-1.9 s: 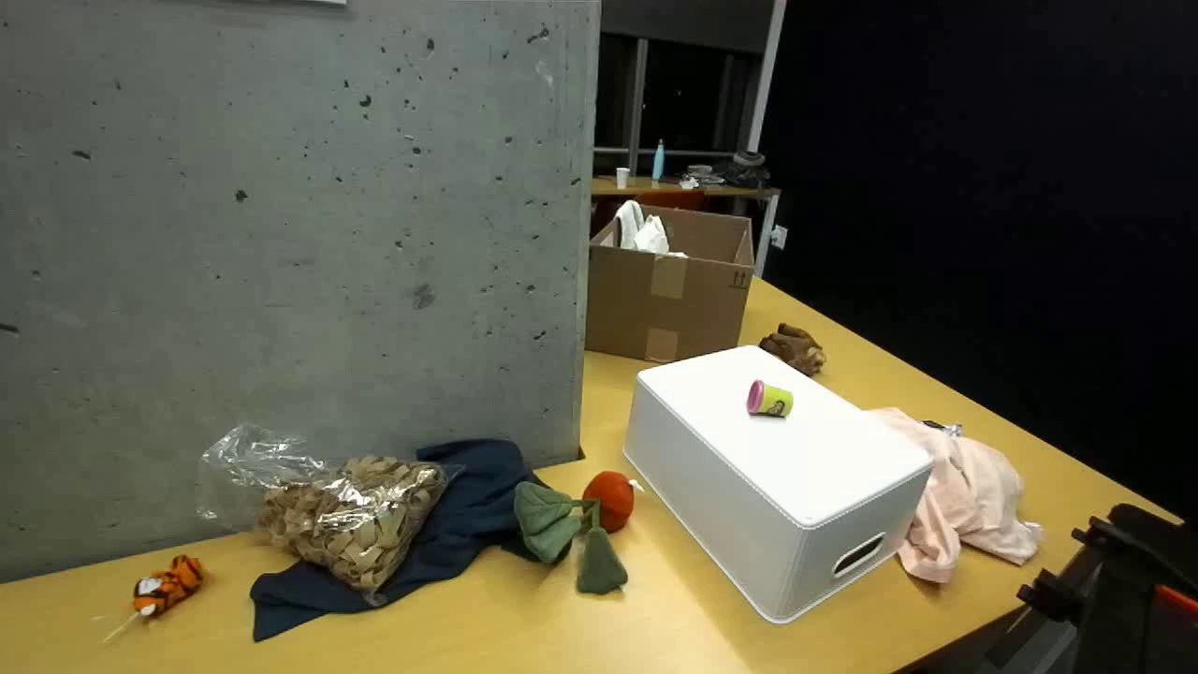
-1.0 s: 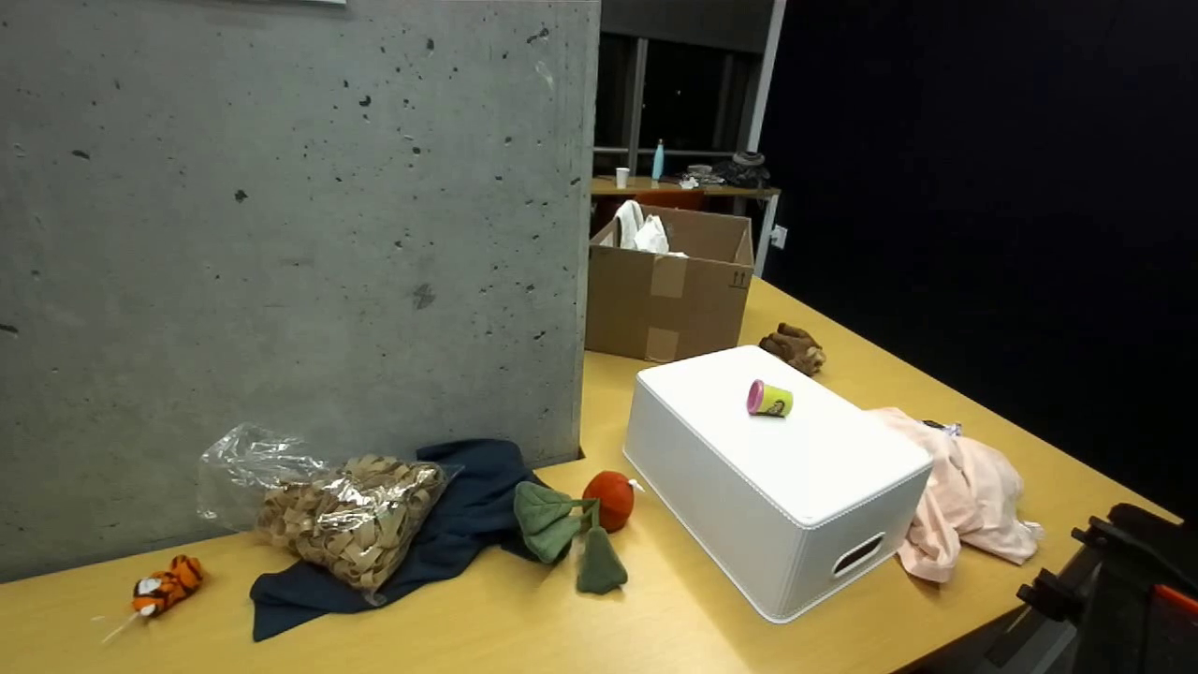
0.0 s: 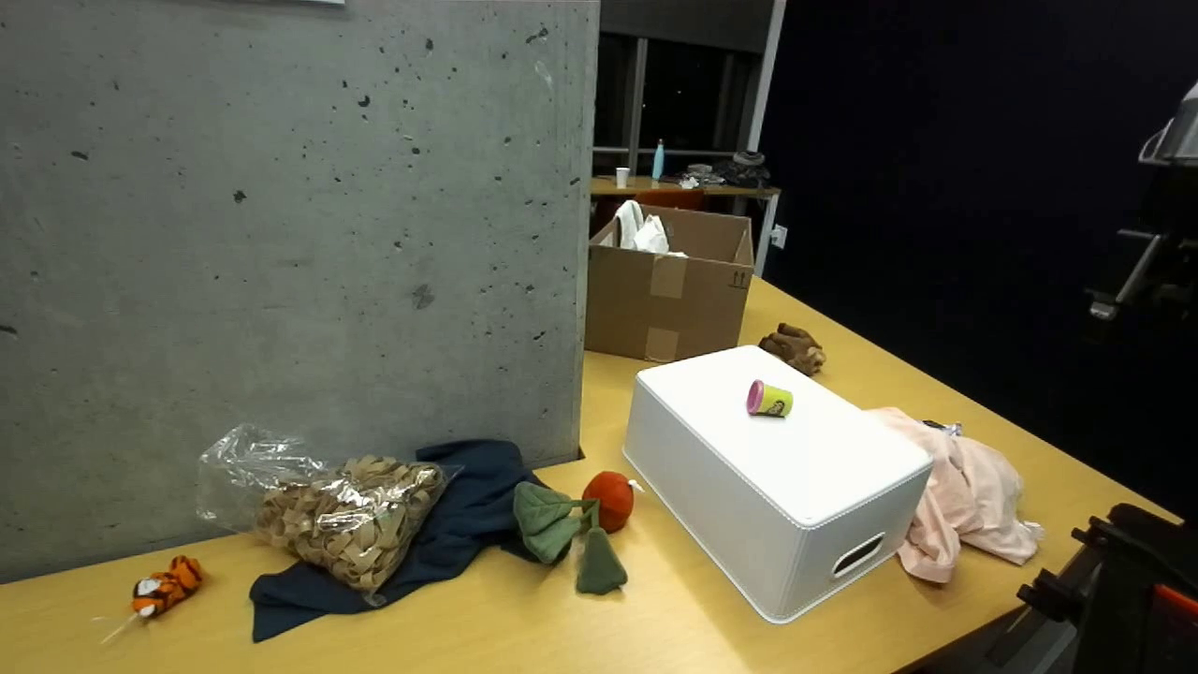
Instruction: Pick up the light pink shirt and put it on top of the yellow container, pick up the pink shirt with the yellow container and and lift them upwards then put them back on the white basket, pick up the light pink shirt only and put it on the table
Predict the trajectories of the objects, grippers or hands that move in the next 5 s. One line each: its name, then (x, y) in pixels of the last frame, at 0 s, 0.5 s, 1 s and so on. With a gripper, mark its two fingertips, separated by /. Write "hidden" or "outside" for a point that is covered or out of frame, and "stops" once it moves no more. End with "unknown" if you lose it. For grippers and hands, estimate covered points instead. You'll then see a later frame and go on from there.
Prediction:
light pink shirt: (956, 491) (956, 491) (956, 491) (956, 491) (956, 491) (956, 492) (956, 492) (952, 486) (940, 453) (896, 424) (852, 396)
gripper: (1151, 342)/(1099, 342) (1134, 395)/(1075, 398) (1085, 417)/(1026, 420) (1032, 444)/(974, 446) (983, 444)/(929, 444) (960, 460)/(909, 459) (947, 465)/(925, 464) (940, 431)/(939, 431) (955, 378)/(953, 378) (969, 264)/(968, 264) (901, 215)/(900, 215)

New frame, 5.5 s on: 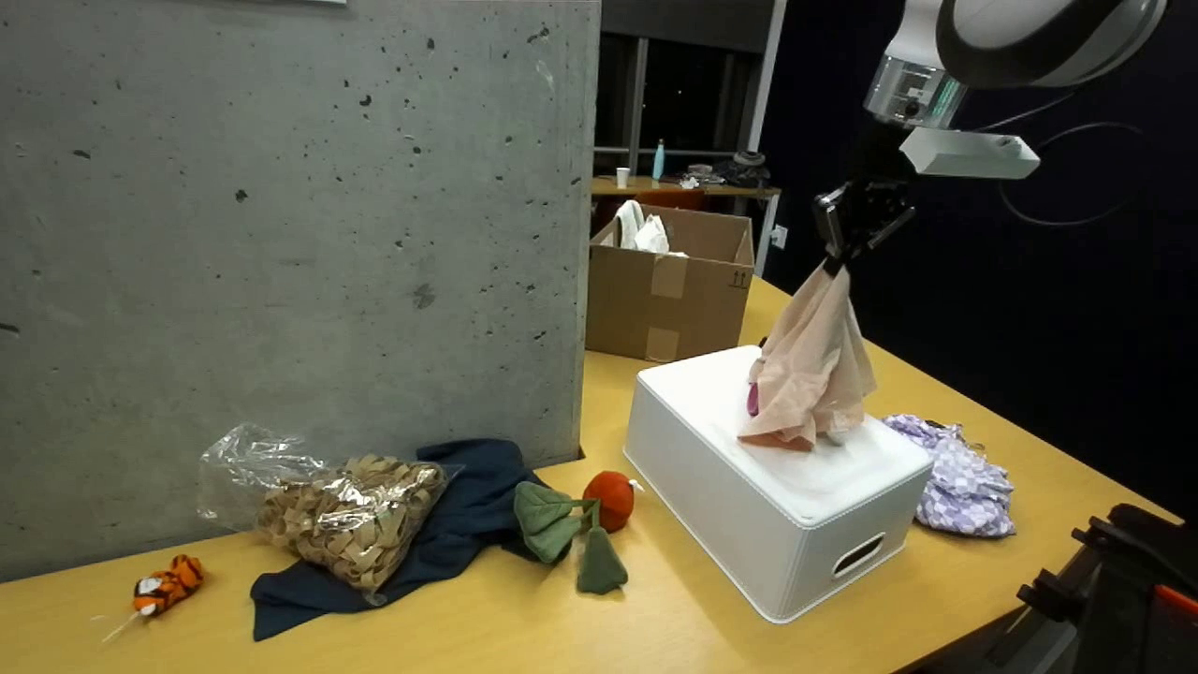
light pink shirt: (811, 369) (806, 383) (802, 397) (799, 406) stops
gripper: (835, 270)/(833, 270) (848, 300)/(830, 302) (927, 306)/(890, 312) (936, 337)/(902, 348) (887, 350)/(853, 365) (843, 362)/(809, 380) (808, 389)/(775, 408) (802, 399)/(769, 418) (790, 406)/(775, 415) (790, 403)/(784, 406) (801, 381)/(777, 392)

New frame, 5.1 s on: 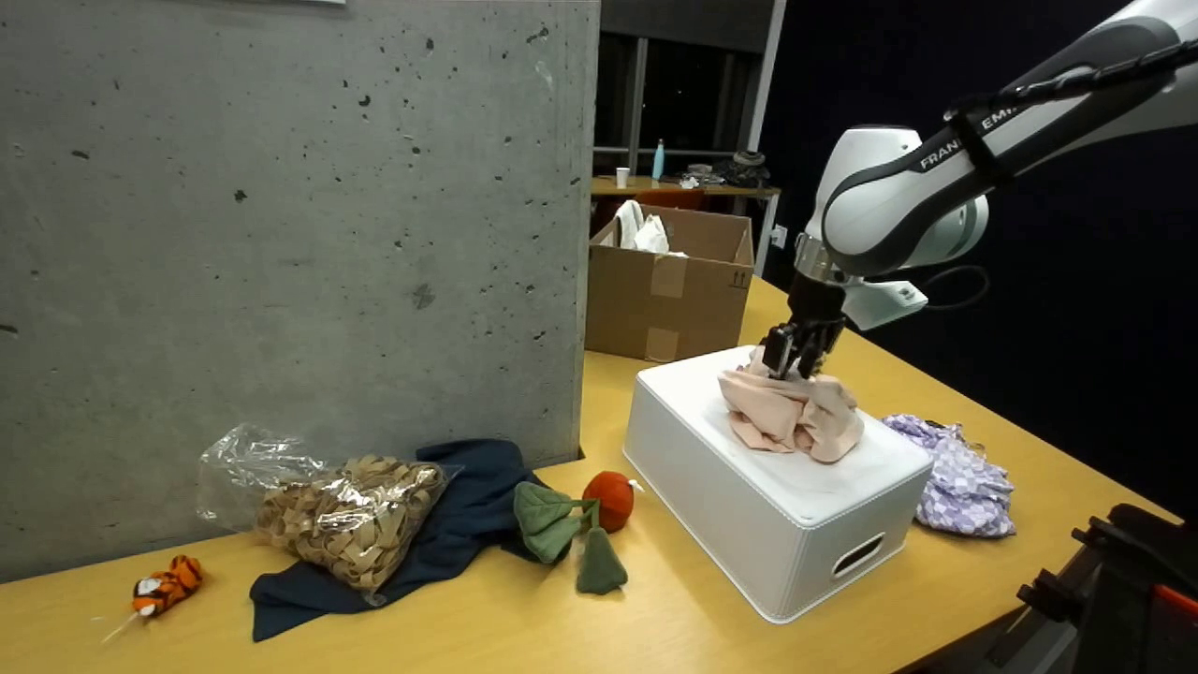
light pink shirt: (792, 410) (791, 410) (790, 410) (789, 410) (787, 408) (785, 406) (791, 399) (811, 375) (876, 263) (954, 132) (1052, 52)
yellow container with pink lid: hidden hidden hidden hidden hidden hidden hidden (772, 325) (838, 206) (898, 82) hidden
gripper: (801, 376)/(775, 388) (798, 351)/(763, 366) (784, 362)/(750, 378) (778, 367)/(743, 385) (770, 382)/(736, 399) (758, 386)/(739, 396) (758, 385)/(739, 395) (791, 332)/(771, 340) (860, 219)/(838, 225) (942, 71)/(918, 72) outside

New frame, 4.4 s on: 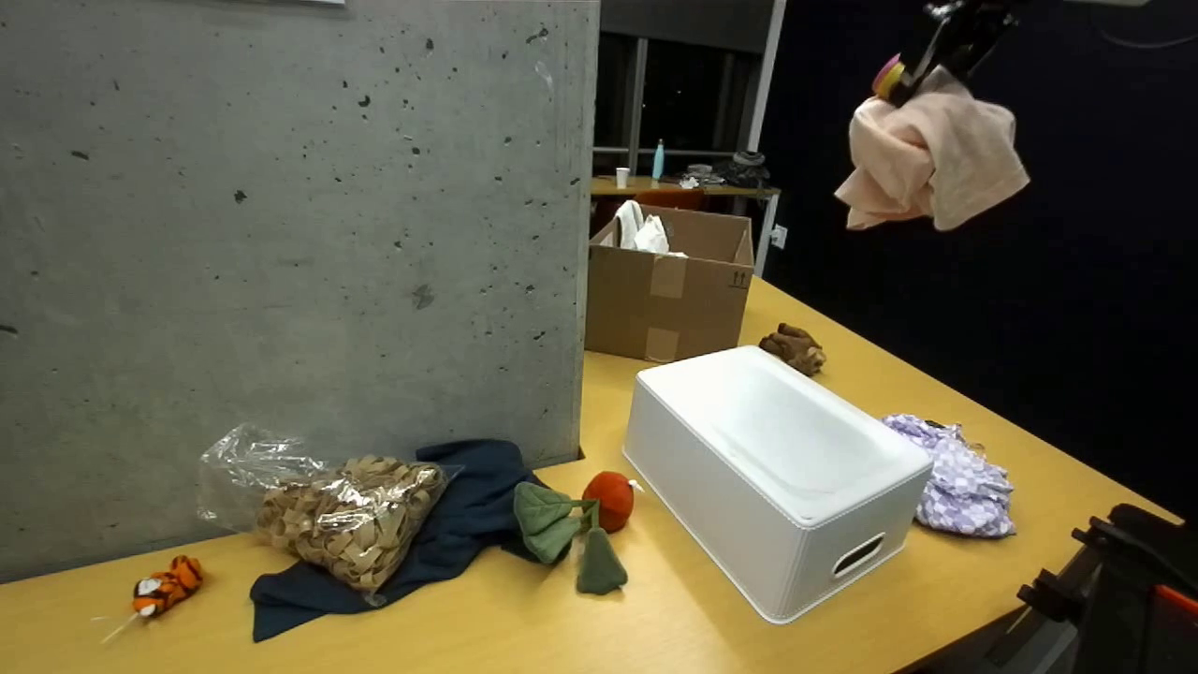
light pink shirt: (930, 154) (1050, 45) (1018, 136) (962, 259) (906, 366) (874, 414) (859, 426) (853, 426) (851, 433) (852, 442) (854, 445)
yellow container with pink lid: (898, 82) hidden (955, 90) (913, 178) (855, 297) (823, 357) (806, 383) (795, 400) (788, 408) stops
gripper: (921, 103)/(897, 105) outside (1023, 34)/(1002, 28) (929, 209)/(909, 208) (876, 315)/(857, 319) (845, 372)/(824, 380) (831, 382)/(810, 391) (859, 355)/(819, 370) (881, 368)/(839, 383) (877, 395)/(837, 412) (875, 422)/(843, 436)

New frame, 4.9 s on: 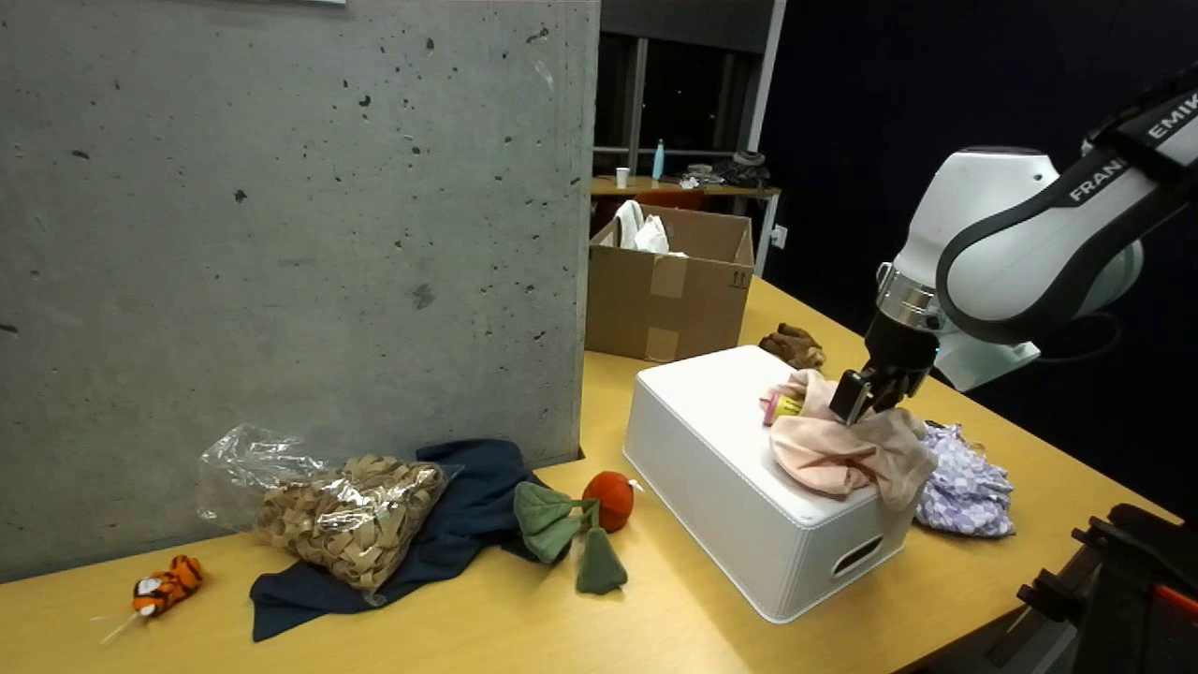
light pink shirt: (854, 446) (855, 444) (871, 381) (888, 313) (939, 266) (985, 285) (983, 352) (938, 385) (892, 418) (880, 427) (880, 427)
gripper: (876, 418)/(841, 435) (868, 430)/(855, 435) (870, 374)/(866, 375) (902, 284)/(897, 285) (943, 217)/(938, 217) (1023, 250)/(1018, 250) (1018, 345)/(1014, 344) (982, 343)/(977, 342) (935, 330)/(913, 326) (960, 334)/(921, 329) (982, 315)/(942, 311)

